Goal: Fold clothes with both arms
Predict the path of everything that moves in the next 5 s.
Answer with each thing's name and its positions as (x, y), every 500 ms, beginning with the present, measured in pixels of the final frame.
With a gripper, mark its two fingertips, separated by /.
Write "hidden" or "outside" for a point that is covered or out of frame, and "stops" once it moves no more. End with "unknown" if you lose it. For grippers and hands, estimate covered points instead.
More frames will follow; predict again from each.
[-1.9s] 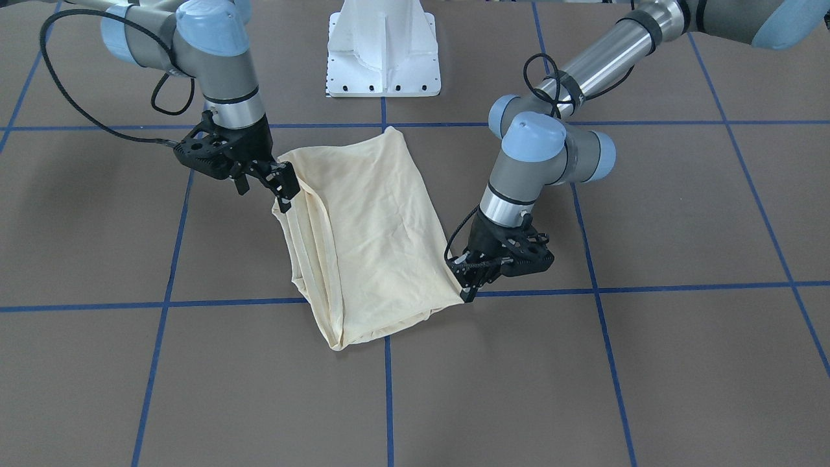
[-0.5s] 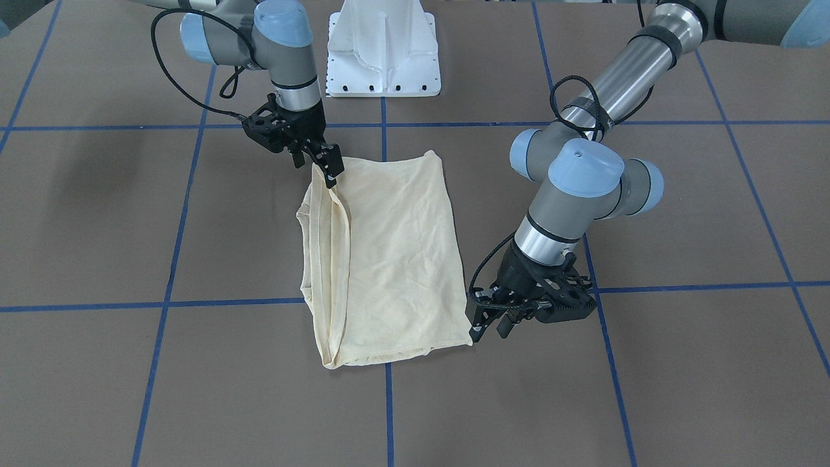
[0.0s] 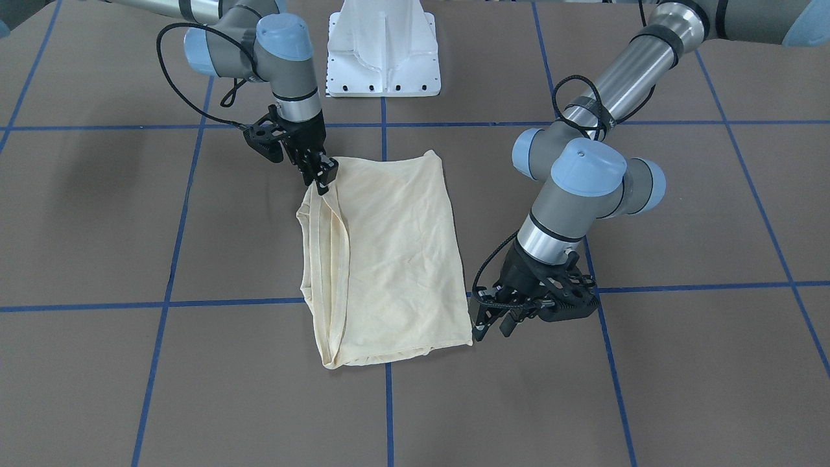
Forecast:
cream folded garment: (384, 261) (384, 261) (384, 261) (384, 260) (384, 259) (384, 259) (384, 259) (383, 258) (383, 251) (384, 239) (386, 233)
robot's left gripper: (502, 335)/(476, 338) (502, 335)/(476, 339) (510, 312)/(485, 315) (482, 219)/(465, 222) (454, 172)/(441, 176) (442, 164)/(429, 168) (438, 159)/(427, 162) (431, 159)/(431, 159) (424, 129)/(423, 129) (423, 95)/(422, 95) (443, 186)/(443, 186)
robot's right gripper: (324, 193)/(311, 184) (319, 189)/(317, 188) (318, 183)/(317, 183) (312, 179)/(311, 179) (311, 178)/(310, 178) (311, 177)/(311, 177) (312, 177)/(311, 176) (312, 176)/(311, 175) (308, 161)/(307, 160) (298, 138)/(297, 138) (321, 233)/(320, 232)

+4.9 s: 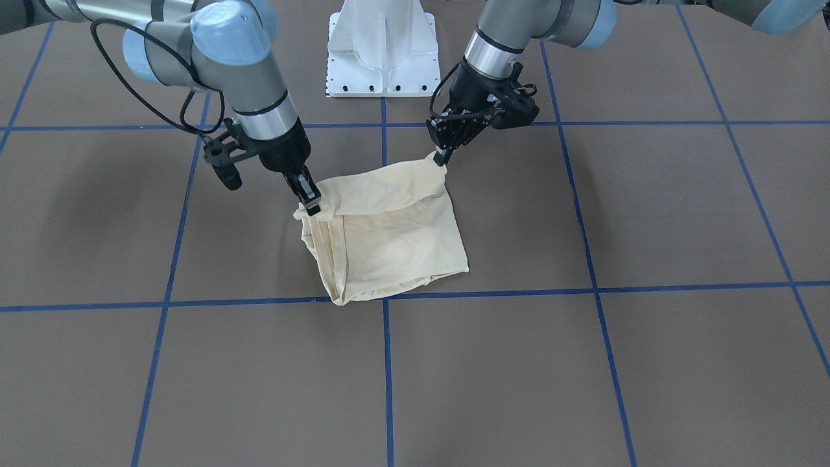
cream folded garment: (385, 231) (389, 241) (393, 250) stops
robot's left gripper: (438, 160)/(437, 161) (461, 239)/(460, 239) (500, 284)/(481, 290) (512, 287)/(487, 294) (542, 294)/(516, 299) (560, 296)/(535, 301) (563, 297)/(538, 302) (568, 300)/(542, 303) (607, 293)/(577, 291) (704, 278)/(669, 269) (827, 249)/(785, 236)
robot's right gripper: (314, 209)/(313, 208) (331, 274)/(330, 272) (341, 335)/(318, 311) (347, 319)/(312, 288) (367, 240)/(348, 229) (372, 237)/(372, 237) (363, 295)/(363, 295) (339, 338)/(339, 338) (249, 337)/(248, 337) (122, 302)/(97, 297) (5, 235)/outside

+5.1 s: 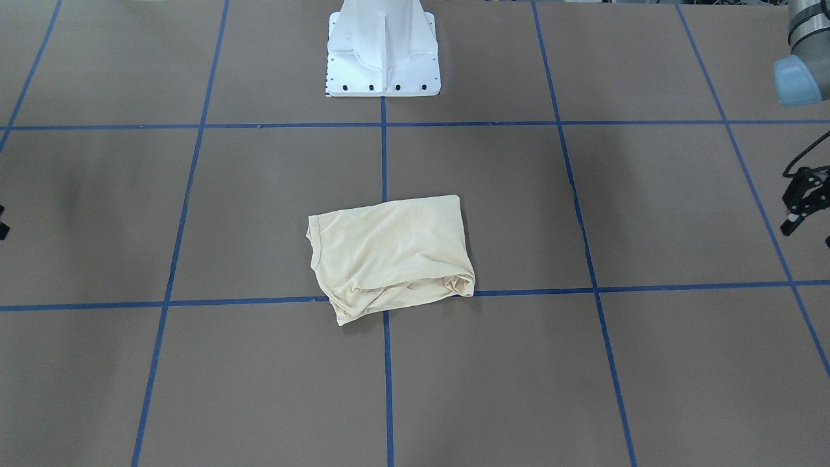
robot's left gripper: outside/(803, 224) outside/(820, 173) outside/(812, 151) outside/(812, 151) outside/(811, 153) outside/(810, 153) outside/(811, 153) outside/(815, 153) outside stops

